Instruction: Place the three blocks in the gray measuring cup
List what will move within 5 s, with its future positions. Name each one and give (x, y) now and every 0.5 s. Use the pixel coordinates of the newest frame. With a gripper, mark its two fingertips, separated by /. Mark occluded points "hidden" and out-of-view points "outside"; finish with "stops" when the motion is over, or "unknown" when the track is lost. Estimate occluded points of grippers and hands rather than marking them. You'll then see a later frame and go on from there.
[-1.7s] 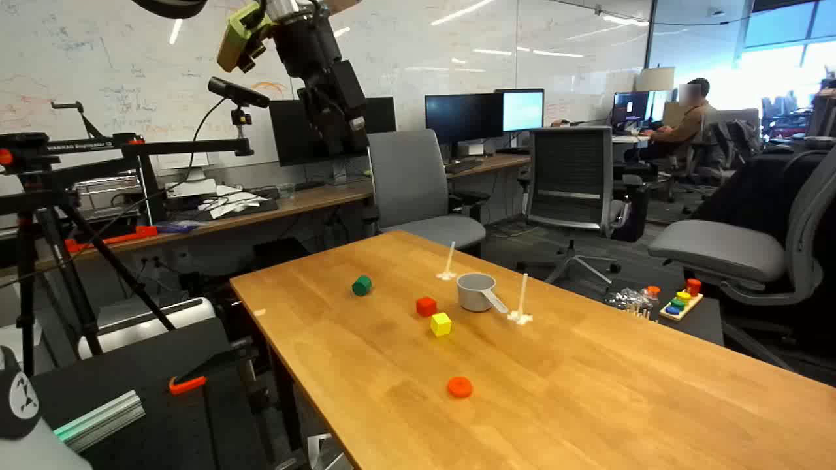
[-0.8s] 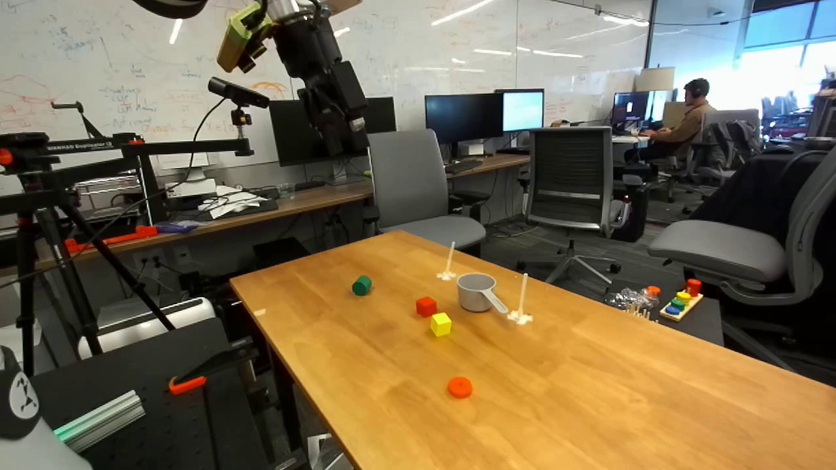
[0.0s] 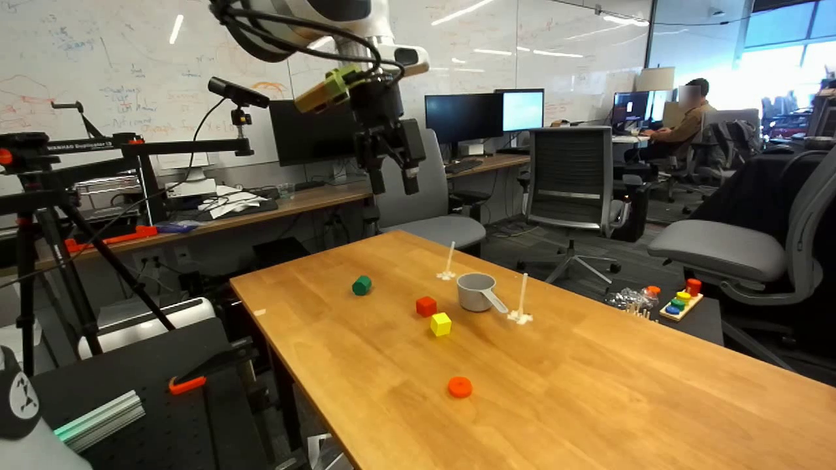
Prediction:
gripper: (411, 193)/(380, 193) (447, 232)/(418, 230) (439, 273)/(412, 271) (433, 287)/(409, 282) (431, 279)/(407, 274) (439, 290)/(415, 285) (442, 297)/(419, 291) (441, 308)/(419, 300) (439, 308)/(427, 302) (438, 308)/(438, 308) (441, 307)/(431, 302)

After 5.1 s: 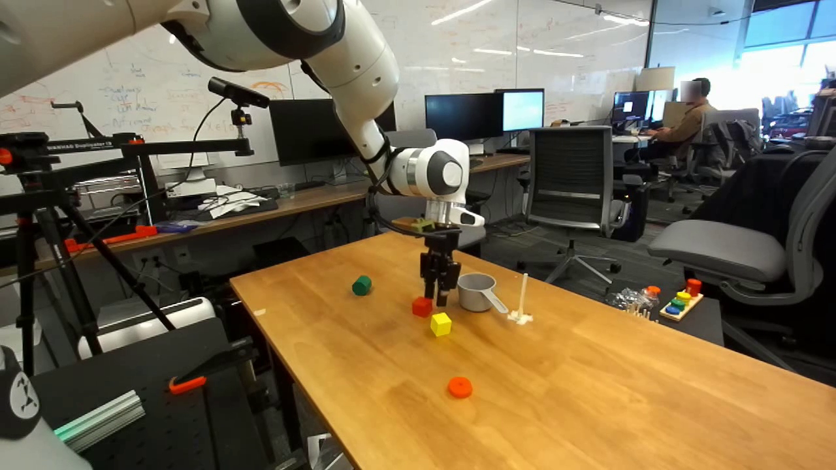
gripper: (441, 306)/(430, 300) (438, 297)/(414, 290) (442, 297)/(415, 293) (437, 299)/(409, 295) (435, 296)/(406, 294) (438, 295)/(408, 294) (439, 305)/(410, 303) (434, 312)/(419, 310) (437, 313)/(422, 311) (449, 301)/(415, 300) (457, 300)/(419, 301)

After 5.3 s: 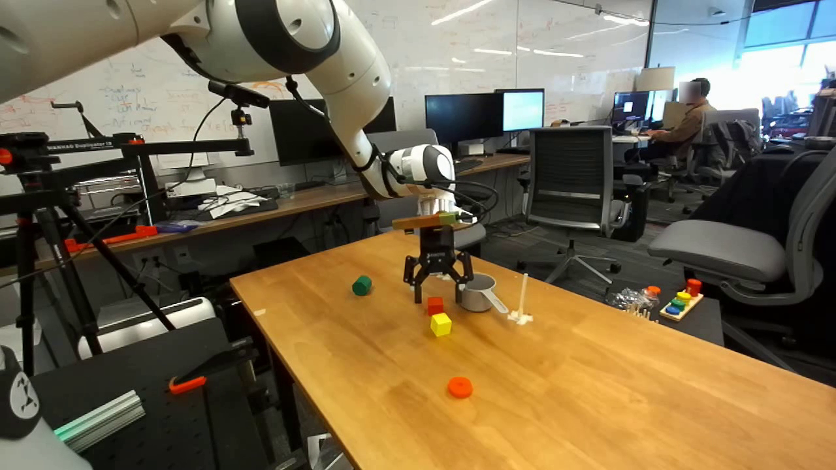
gripper: (458, 303)/(420, 304) (459, 306)/(421, 305) (455, 299)/(425, 296) (451, 297)/(432, 290) (444, 300)/(436, 292) (440, 307)/(435, 299) (442, 311)/(439, 303) (445, 312)/(442, 305) (445, 308)/(440, 297) (437, 308)/(433, 293) (436, 309)/(433, 298)

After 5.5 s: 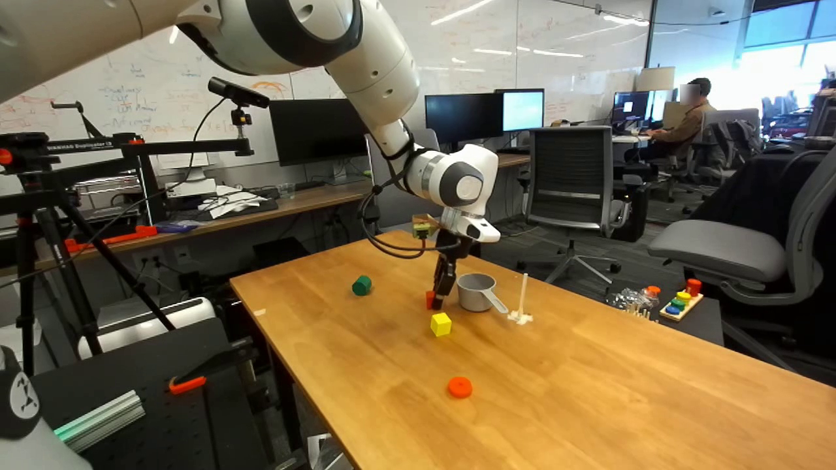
red cube block: (434, 300) (440, 283) (456, 255) (472, 262) hidden hidden hidden hidden hidden hidden hidden
gripper: (436, 308)/(435, 301) (443, 291)/(441, 284) (460, 262)/(457, 257) (477, 269)/(474, 264) (483, 274)/(476, 261) (466, 284)/(458, 271) (446, 291)/(436, 280) (454, 311)/(438, 301) (454, 320)/(437, 308) (454, 326)/(436, 314) (451, 331)/(439, 321)

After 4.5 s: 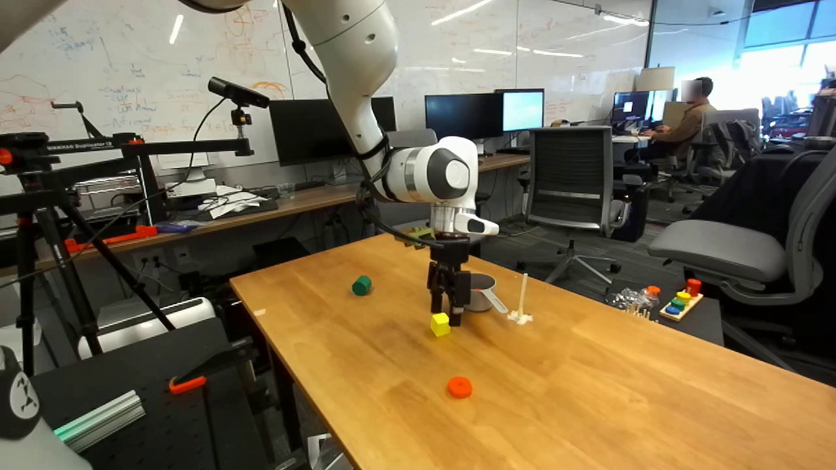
yellow cube block: (440, 324) (442, 324) (444, 325) (454, 290) (461, 263) (473, 259) (479, 270) (482, 286) stops
gripper: (454, 326)/(436, 314) (452, 330)/(439, 321) (451, 329)/(444, 323) (460, 294)/(453, 288) (467, 264)/(460, 260) (480, 262)/(472, 257) (482, 264)/(474, 259) (481, 274)/(465, 263) (447, 276)/(428, 267) (411, 276)/(388, 272) (376, 275)/(350, 275)

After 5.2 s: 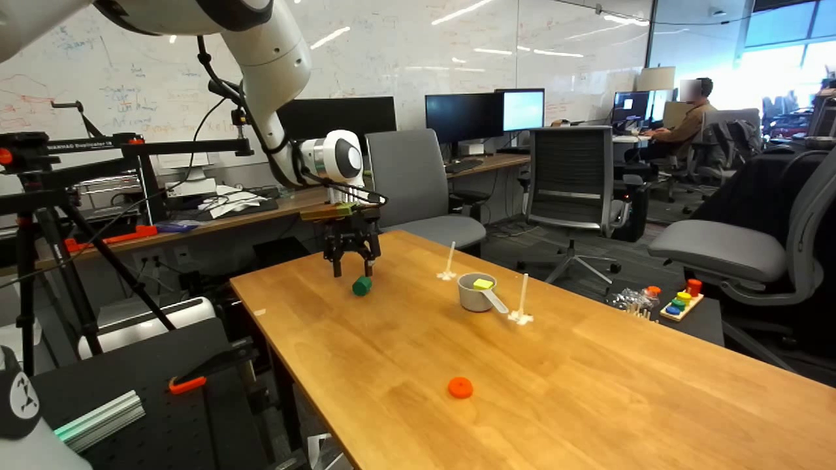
green cylinder block: (362, 285) (362, 285) (362, 285) (365, 285) (368, 286) (414, 269) (448, 256) (458, 258) (469, 278) stops
gripper: (369, 275)/(340, 276) (369, 282)/(337, 283) (374, 282)/(343, 283) (370, 290)/(351, 290) (377, 290)/(363, 290) (423, 275)/(409, 275) (459, 262)/(445, 262) (469, 265)/(456, 264) (475, 266)/(449, 264) (473, 265)/(445, 263) (457, 255)/(430, 254)

